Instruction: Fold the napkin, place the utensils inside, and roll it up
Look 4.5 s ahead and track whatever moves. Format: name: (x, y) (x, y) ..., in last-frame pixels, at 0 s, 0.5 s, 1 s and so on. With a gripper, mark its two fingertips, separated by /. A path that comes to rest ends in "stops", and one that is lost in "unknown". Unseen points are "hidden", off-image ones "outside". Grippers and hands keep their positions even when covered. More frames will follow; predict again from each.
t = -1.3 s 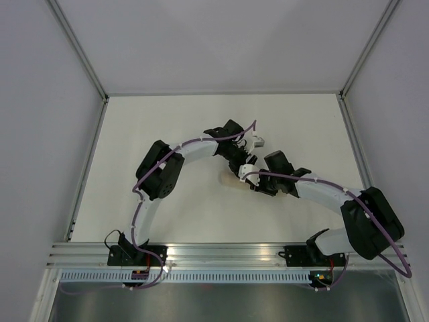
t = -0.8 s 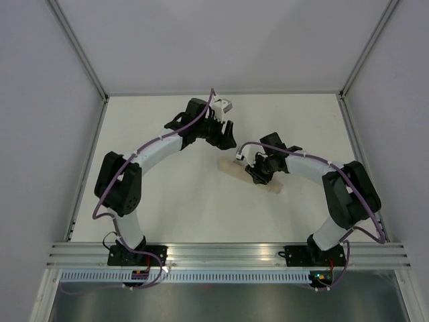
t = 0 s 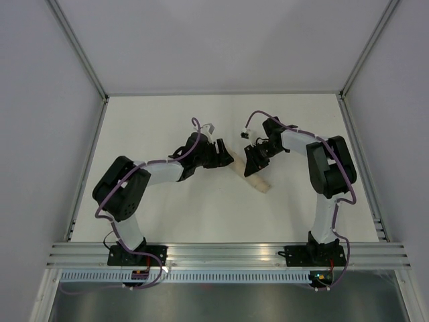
rolled beige napkin: (246, 170) (239, 171) (235, 168) (235, 165) (235, 162) stops
robot's left gripper: (220, 161)/(233, 159) (219, 160)/(231, 158) (221, 155)/(232, 153) (223, 152)/(235, 151) (225, 148)/(237, 149) (228, 144)/(240, 145) (227, 144)/(240, 146) (228, 134)/(243, 136) (204, 131)/(221, 134) (182, 153)/(198, 157)
robot's right gripper: (246, 175)/(248, 174) (239, 176)/(241, 175) (234, 173)/(237, 173) (231, 170)/(238, 171) (234, 168)/(241, 168) (238, 163)/(245, 162) (243, 154)/(250, 154) (247, 153)/(255, 153) (268, 139)/(278, 135) (283, 134)/(301, 126)

